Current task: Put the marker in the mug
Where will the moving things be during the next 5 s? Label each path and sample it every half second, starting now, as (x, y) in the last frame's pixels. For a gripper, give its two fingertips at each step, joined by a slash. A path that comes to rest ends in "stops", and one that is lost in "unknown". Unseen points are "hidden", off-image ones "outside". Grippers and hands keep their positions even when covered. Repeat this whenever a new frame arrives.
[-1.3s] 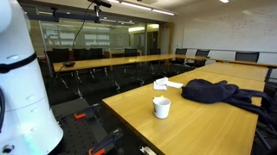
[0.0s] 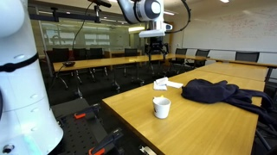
yellow marker: (158, 98) (158, 98) (158, 98) (158, 98) (159, 98) (162, 95) (168, 89) (173, 88) (171, 84) (171, 84) (165, 83)
gripper: (164, 60)/(151, 60) (168, 77)/(156, 75) (166, 90)/(154, 88) (166, 97)/(155, 95) (163, 99)/(158, 98) (167, 94)/(164, 94) (173, 88)/(171, 88) (177, 87)/(175, 87) (175, 83)/(175, 83) (174, 83)/(175, 83) (167, 82)/(170, 81)

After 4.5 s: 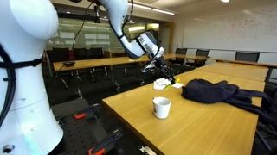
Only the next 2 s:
yellow marker: (171, 84) (164, 83) (162, 87) (162, 93) (163, 103)
gripper: (174, 83)/(175, 83) (166, 82)/(169, 81) (159, 86)/(162, 86) (163, 92)/(166, 91) (163, 98)/(169, 98)

